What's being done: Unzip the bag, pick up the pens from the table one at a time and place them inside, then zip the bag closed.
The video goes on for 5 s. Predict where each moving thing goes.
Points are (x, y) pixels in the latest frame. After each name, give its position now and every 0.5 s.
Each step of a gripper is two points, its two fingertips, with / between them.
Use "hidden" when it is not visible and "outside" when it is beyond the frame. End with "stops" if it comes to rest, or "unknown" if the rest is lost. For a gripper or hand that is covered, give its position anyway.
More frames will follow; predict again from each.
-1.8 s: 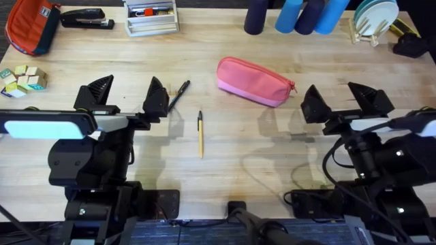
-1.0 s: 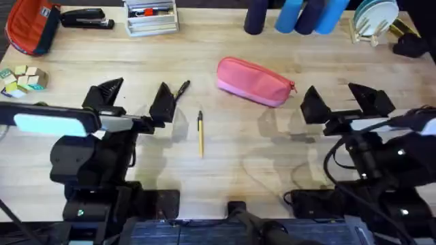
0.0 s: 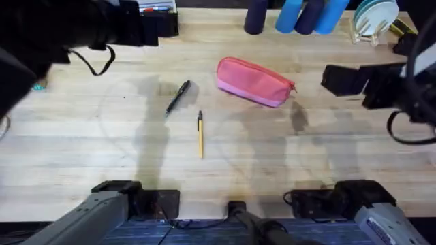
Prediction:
robot's left gripper: (131, 23)/(169, 24) (141, 29)/(177, 37) (166, 12)/(192, 45) outside/(195, 35) (189, 18)/(206, 46) (214, 40)/(224, 66) (221, 51)/(229, 75) (225, 54)/(230, 72) (230, 63)/(230, 63) stops
robot's right gripper: (329, 67)/(371, 65) (334, 54)/(378, 52) (334, 54)/(378, 52) (334, 53)/(378, 51) (334, 55)/(379, 49) (334, 55)/(379, 49) (334, 55)/(379, 49) (334, 55)/(379, 49) (334, 55)/(379, 49) (328, 65)/(370, 61) (324, 75)/(361, 81)

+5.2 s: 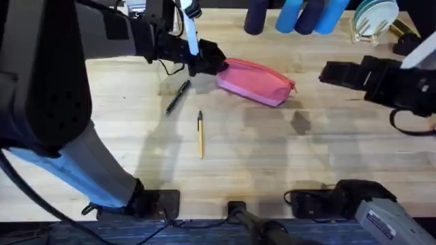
robot's right gripper: (323, 74)/(356, 84) (323, 67)/(339, 86) (315, 72)/(329, 87) (316, 71)/(328, 88) (315, 71)/(328, 87) (307, 77)/(325, 81) (298, 83)/(316, 83) (288, 85)/(304, 84) (283, 83)/(297, 80) (285, 85)/(290, 84) (287, 84)/(288, 84)

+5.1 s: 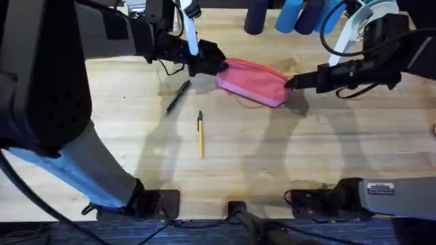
pink zippered pencil bag: (254, 82) (260, 84) (255, 77) (250, 71) (246, 64) (248, 69) (250, 73) stops
robot's left gripper: (230, 64)/(230, 64) (234, 66)/(234, 66) (235, 66)/(235, 66) (228, 63)/(228, 63) (222, 62)/(223, 62) (220, 61)/(220, 61) (221, 61)/(221, 61) (228, 62)/(228, 63) stops
robot's right gripper: (287, 84)/(288, 84) (296, 85)/(296, 85) (304, 74)/(304, 74) (289, 60)/(289, 60) (265, 49)/(265, 49) (255, 43)/(255, 43) (245, 57)/(269, 40) (272, 54)/(299, 40) (282, 70)/(312, 58) (295, 75)/(326, 61) (311, 71)/(338, 62)

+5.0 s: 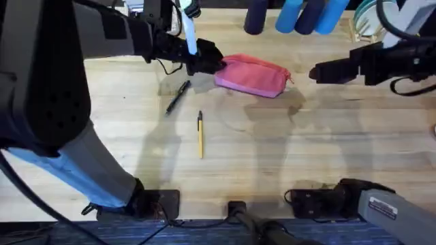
pink zippered pencil bag: (250, 76) (250, 76) (250, 76) (250, 76) (250, 76) (250, 76) (250, 76) (251, 76) (252, 77) (253, 78) (259, 77)
robot's right gripper: (311, 71)/(338, 62) (312, 70)/(338, 62) (305, 75)/(329, 69) (293, 73)/(314, 67) (281, 77)/(300, 71) (278, 76)/(294, 69) (281, 74)/(287, 71) (283, 74)/(284, 74) (285, 74)/(286, 73) (286, 77)/(287, 77) (294, 71)/(295, 70)

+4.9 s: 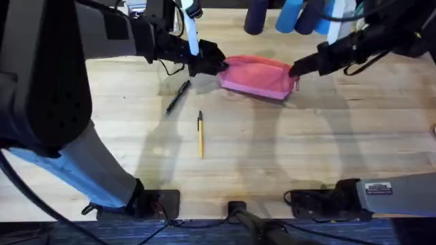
pink zippered pencil bag: (258, 77) (265, 76) (258, 67) (249, 60) (242, 55) (240, 55) (250, 69) (251, 76) stops
robot's left gripper: (229, 63)/(229, 63) (234, 65)/(234, 65) (228, 63)/(228, 63) (224, 62)/(224, 62) (221, 62)/(221, 62) (221, 62)/(221, 62) (224, 62)/(224, 62) (228, 63)/(228, 63) stops
robot's right gripper: (291, 72)/(292, 72) (303, 67)/(303, 67) (290, 53)/(290, 53) (265, 40)/(265, 40) (248, 34)/(248, 33) (244, 36)/(246, 33) (255, 63)/(274, 39) (282, 57)/(305, 34) (283, 64)/(305, 42) (283, 61)/(304, 33) (287, 63)/(307, 33)

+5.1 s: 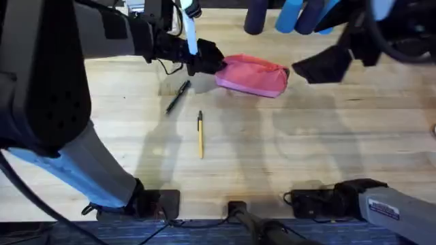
robot's right gripper: (292, 62)/(313, 28) (299, 76)/(314, 34) (296, 78)/(307, 37) (277, 78)/(285, 46) (267, 87)/(272, 61) (266, 81)/(270, 61) (269, 74)/(272, 65) (272, 71)/(273, 67) (272, 69)/(272, 69) (267, 69)/(267, 69) (247, 53)/(247, 53)

